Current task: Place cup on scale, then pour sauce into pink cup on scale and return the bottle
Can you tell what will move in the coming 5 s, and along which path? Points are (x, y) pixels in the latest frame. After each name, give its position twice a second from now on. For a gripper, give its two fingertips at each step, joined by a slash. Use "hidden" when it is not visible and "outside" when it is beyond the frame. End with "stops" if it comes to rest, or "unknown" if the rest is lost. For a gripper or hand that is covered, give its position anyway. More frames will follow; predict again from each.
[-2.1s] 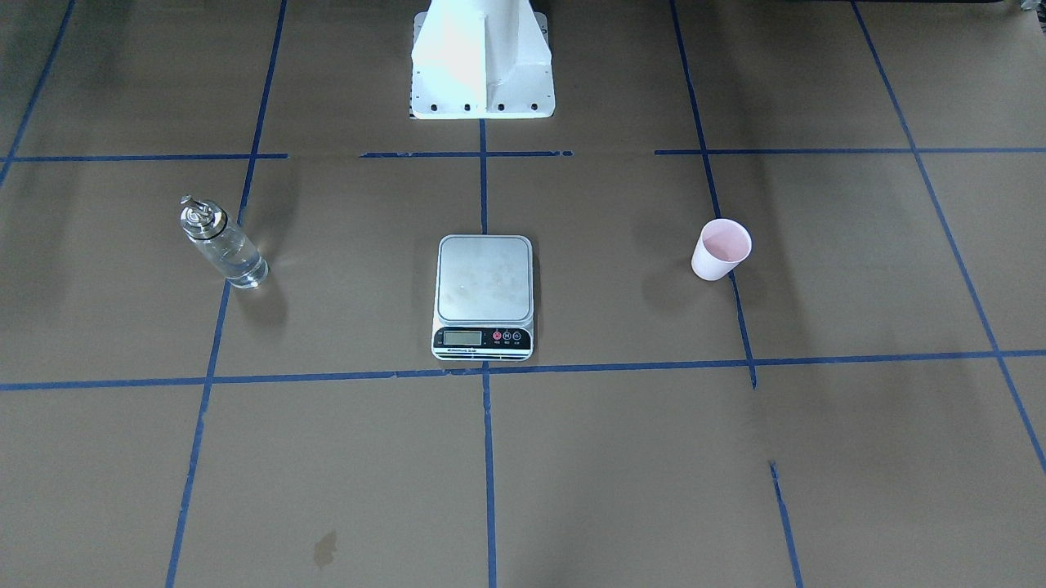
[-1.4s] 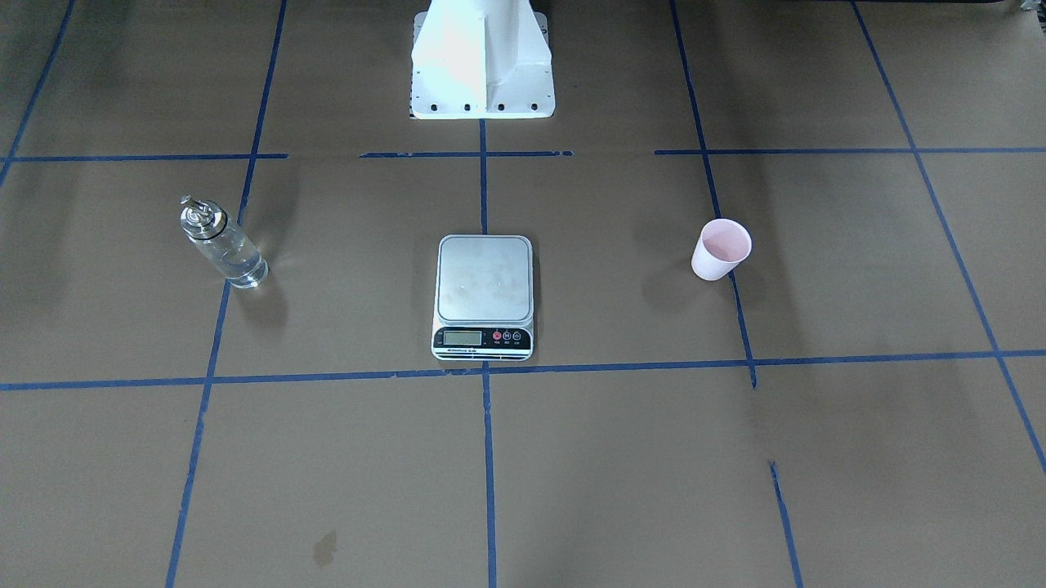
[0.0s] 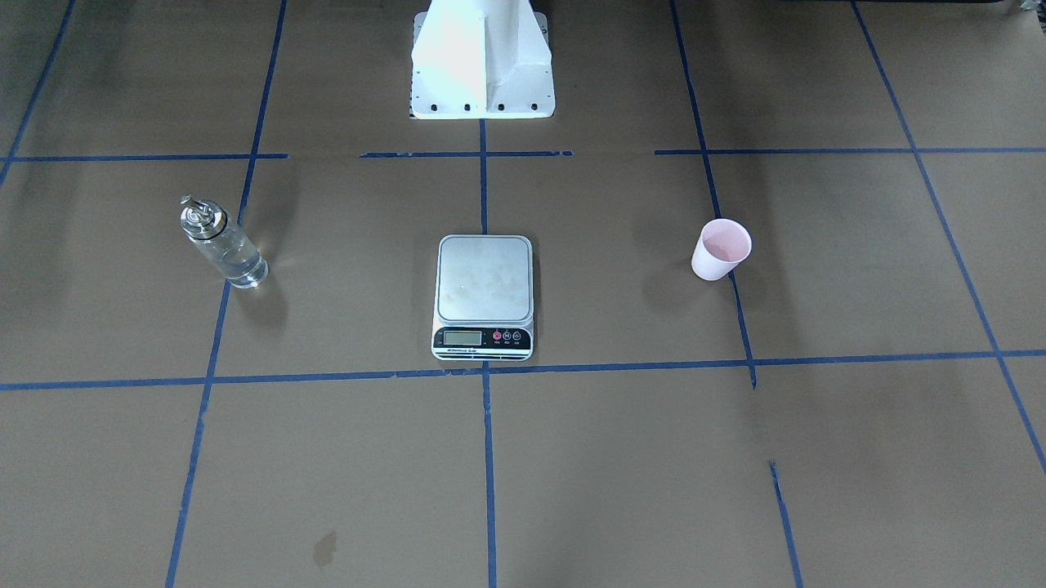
robot's left gripper: outside outside outside outside outside outside outside/(1027, 276) (948, 283)/(894, 276) (810, 252)/(777, 250) (779, 244)/(749, 244) (768, 248)/(743, 248)

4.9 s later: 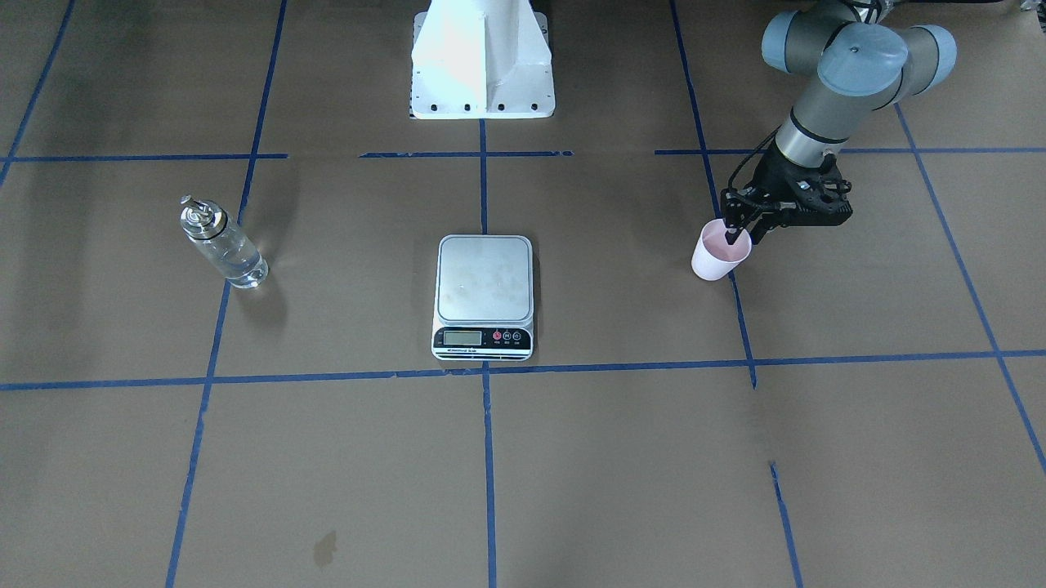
pink cup: (721, 250) (672, 252) (623, 253) (574, 255) (527, 256) (494, 257) stops
robot's left gripper: (769, 248)/(743, 248) (753, 247)/(752, 247) (695, 239)/(693, 239) (603, 260)/(601, 260) (539, 262)/(537, 262) (519, 254)/(517, 254) (511, 260)/(509, 260) (533, 261)/(492, 259) (630, 258)/(555, 247) (1024, 302)/(915, 277) outside
robot's right gripper: outside outside outside outside outside outside outside outside outside (0, 168)/outside (117, 77)/(53, 98)

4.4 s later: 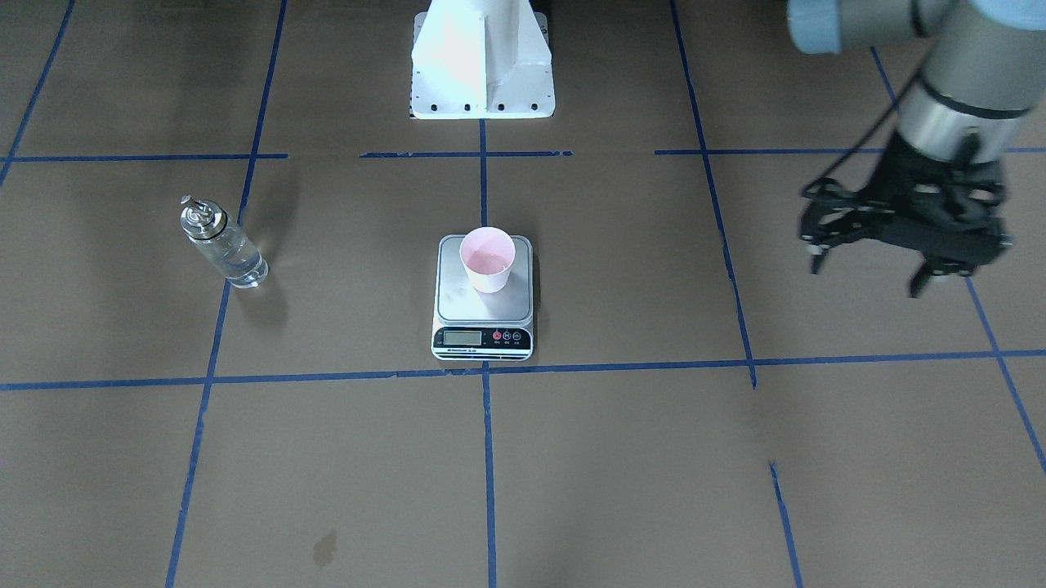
robot's left gripper: (908, 292)/(811, 269) outside outside outside stops
robot's right gripper: outside (104, 93)/(39, 115) (176, 87)/(111, 100) (235, 134)/(168, 139) (253, 198)/(193, 202) (268, 221)/(210, 224) (275, 234)/(219, 238) (264, 242)/(206, 245) (258, 248)/(199, 251) (257, 253)/(196, 255) (253, 262)/(198, 263)

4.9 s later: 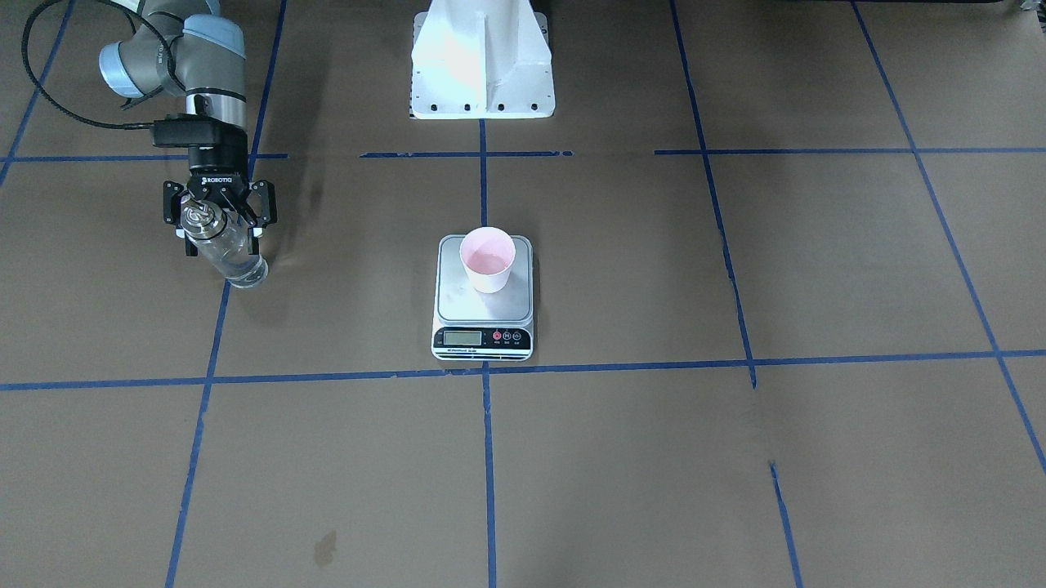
clear glass bottle with metal spout: (226, 245) (237, 240) (249, 235) (261, 230) (290, 230) (318, 230) (336, 230) (344, 235) (355, 246) (366, 256) (372, 262)
robot's right gripper: (253, 261)/(195, 262) (254, 267)/(211, 268) (260, 260)/(215, 262) (283, 253)/(234, 255) (327, 251)/(276, 246) (348, 256)/(303, 242) (352, 255)/(316, 236) (368, 279)/(338, 261) (380, 293)/(355, 272) (379, 292)/(360, 267) (377, 289)/(364, 260)

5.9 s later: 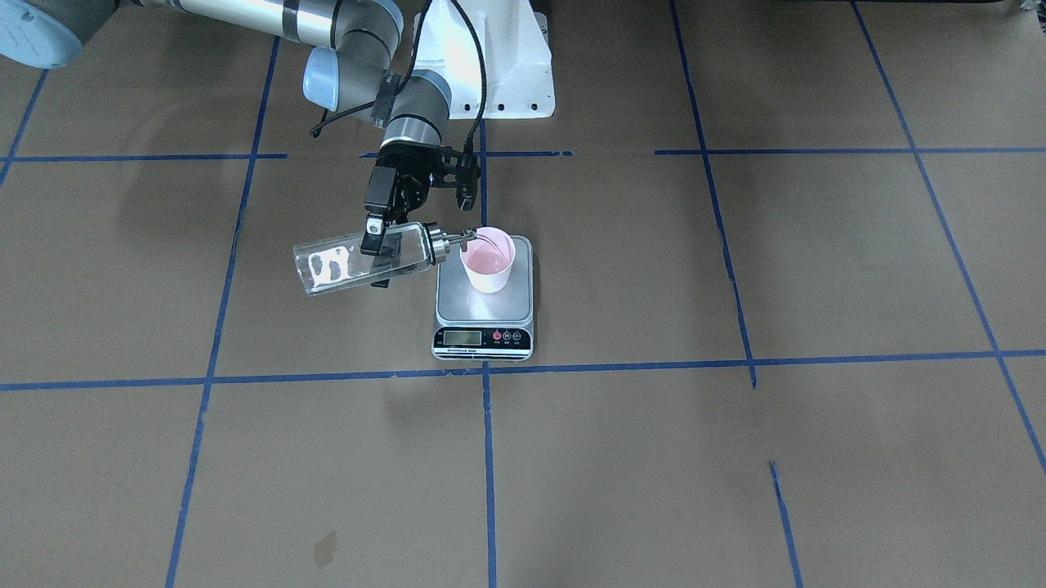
clear glass bottle with metal spout: (369, 260) (369, 259) (366, 258) (362, 259) (361, 259) (381, 252) (364, 236) (312, 212) (243, 217) (220, 230) (211, 244)
robot's right gripper: (372, 289)/(361, 258) (371, 288)/(360, 257) (370, 289)/(359, 258) (366, 288)/(349, 257) (375, 284)/(348, 257) (407, 272)/(368, 256) (415, 253)/(366, 253) (343, 229)/(291, 234) (260, 239)/(210, 244) (233, 255)/(186, 258) (232, 268)/(187, 270)

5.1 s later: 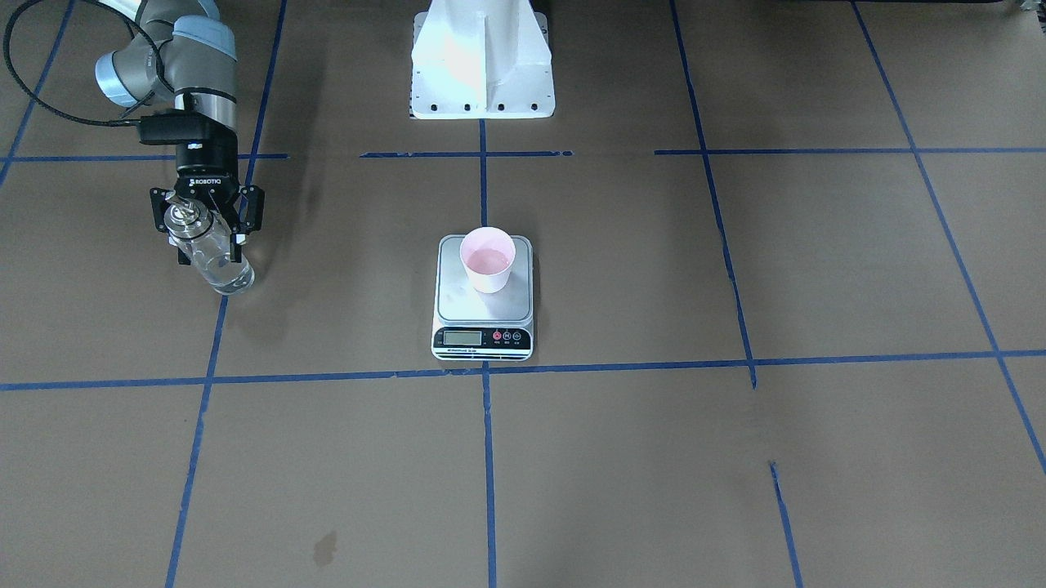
robot's right gripper: (232, 269)/(187, 271) (242, 271)/(198, 273) (245, 271)/(201, 273) (245, 271)/(201, 274) (244, 274)/(200, 276) (254, 274)/(192, 276) (255, 272)/(193, 275) (258, 268)/(196, 271) (268, 249)/(207, 253) (275, 235)/(213, 240) (276, 233)/(214, 239)

